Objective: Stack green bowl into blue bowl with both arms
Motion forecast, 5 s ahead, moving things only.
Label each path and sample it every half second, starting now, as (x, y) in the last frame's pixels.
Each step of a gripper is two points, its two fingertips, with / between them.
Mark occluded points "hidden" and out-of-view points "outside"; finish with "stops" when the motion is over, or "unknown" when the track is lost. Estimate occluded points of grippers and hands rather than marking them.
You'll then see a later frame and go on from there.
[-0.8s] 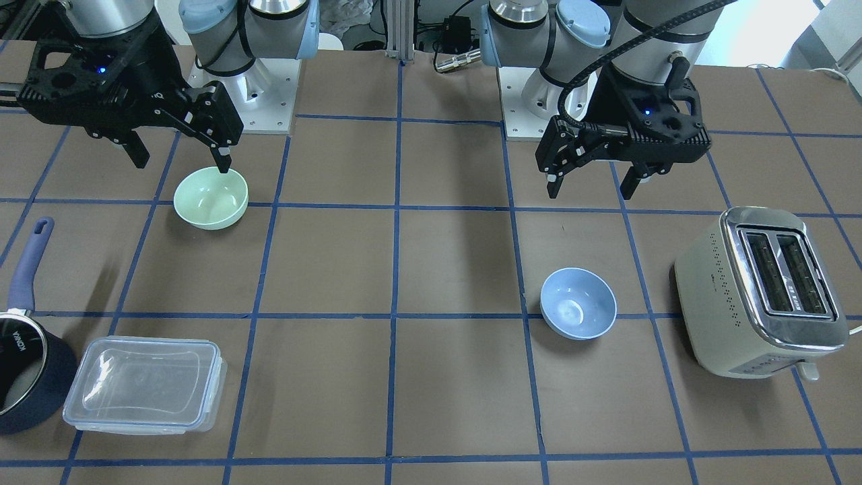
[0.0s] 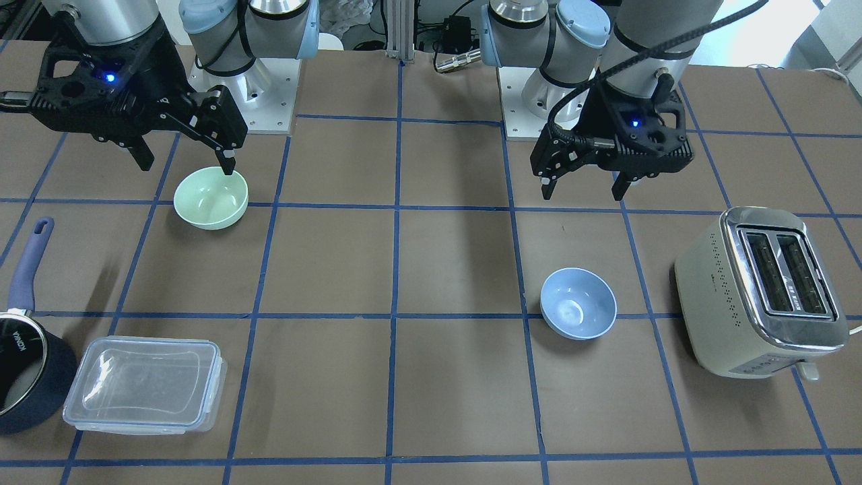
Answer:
green bowl: (210, 198) (210, 198) (210, 198) (210, 198) (210, 198) (210, 198) (210, 198) (210, 203) (210, 212) (210, 220) (252, 248)
blue bowl: (578, 303) (578, 303) (578, 303) (570, 302) (556, 301) (445, 277) (417, 267) (406, 263) stops
robot's left gripper: (610, 199)/(546, 198) (575, 257)/(522, 256) (565, 296)/(520, 294) (550, 304)/(532, 304) (527, 303)/(524, 303) (412, 283)/(409, 283) (379, 270)/(376, 271) (377, 266)/(364, 267) (469, 265)/(418, 266) (589, 218)/(526, 216) (621, 171)/(555, 170)
robot's right gripper: (229, 171)/(155, 166) (230, 172)/(156, 168) (226, 179)/(153, 175) (173, 180)/(99, 179) (129, 185)/(63, 189) (152, 195)/(95, 198) (189, 198)/(139, 201) (202, 200)/(162, 206) (184, 204)/(177, 205) (175, 216)/(173, 216) (210, 245)/(208, 245)

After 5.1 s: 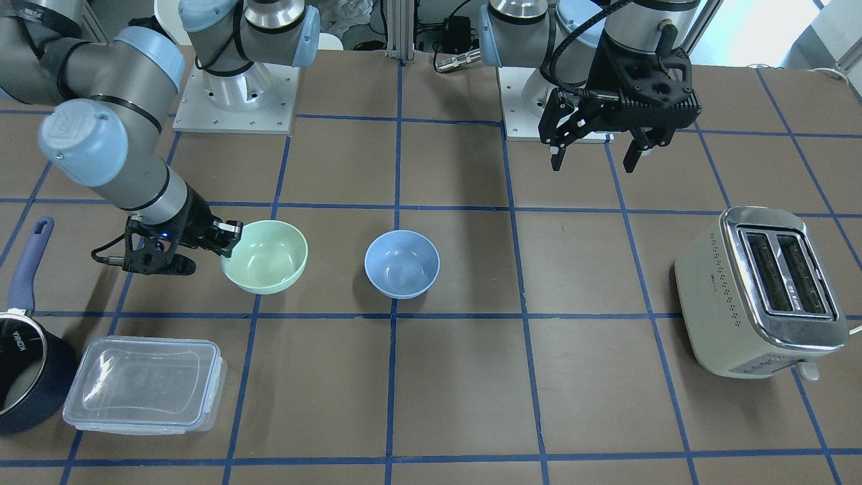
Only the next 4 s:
green bowl: (264, 256) (326, 254) (388, 251) (402, 254) stops
robot's left gripper: (624, 170)/(557, 168) (641, 174)/(571, 174) (645, 179)/(574, 179) (638, 182)/(568, 181) stops
robot's right gripper: (231, 252)/(229, 252) (315, 264)/(312, 264) (359, 247)/(357, 247) (369, 248)/(367, 248) (371, 254)/(358, 253) (347, 259)/(292, 255) (249, 218)/(176, 219) (202, 174)/(130, 177) (203, 173)/(127, 172)

